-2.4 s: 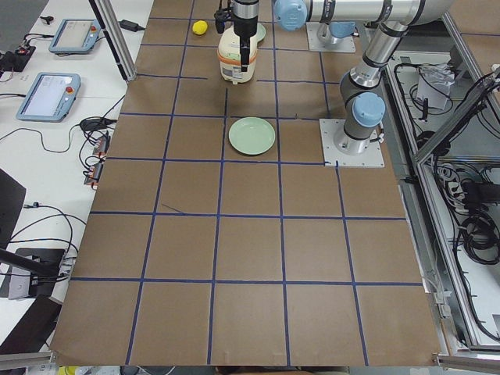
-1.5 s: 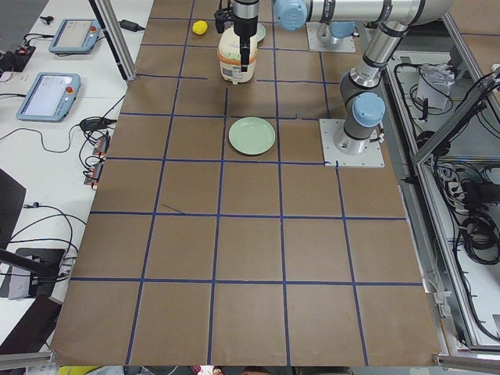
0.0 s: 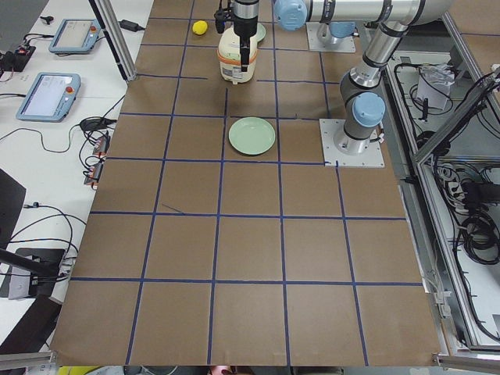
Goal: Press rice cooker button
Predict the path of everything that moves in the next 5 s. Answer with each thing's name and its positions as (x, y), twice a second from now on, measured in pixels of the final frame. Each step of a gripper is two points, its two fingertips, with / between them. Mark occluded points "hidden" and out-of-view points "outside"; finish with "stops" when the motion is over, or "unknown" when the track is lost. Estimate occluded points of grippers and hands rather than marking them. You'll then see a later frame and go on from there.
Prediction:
robot's right gripper: outside outside outside (243, 7)/(243, 7) (242, 15)/(242, 15) (240, 16)/(240, 16) (238, 20)/(238, 20) (237, 24)/(237, 24) (237, 27)/(237, 27) stops

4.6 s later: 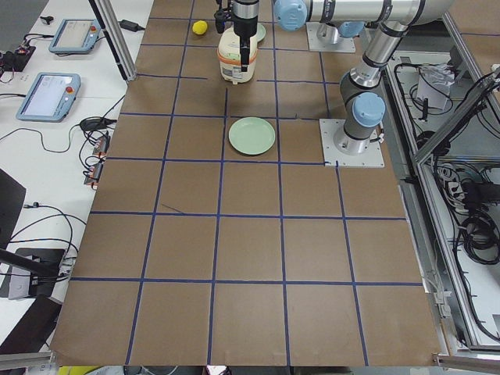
robot's right gripper: (237, 29)/(237, 29) (236, 30)/(236, 30) (236, 29)/(236, 29) (236, 28)/(236, 28) (236, 30)/(236, 30) (236, 30)/(236, 30) (235, 25)/(235, 25) (239, 12)/(239, 11) outside outside outside

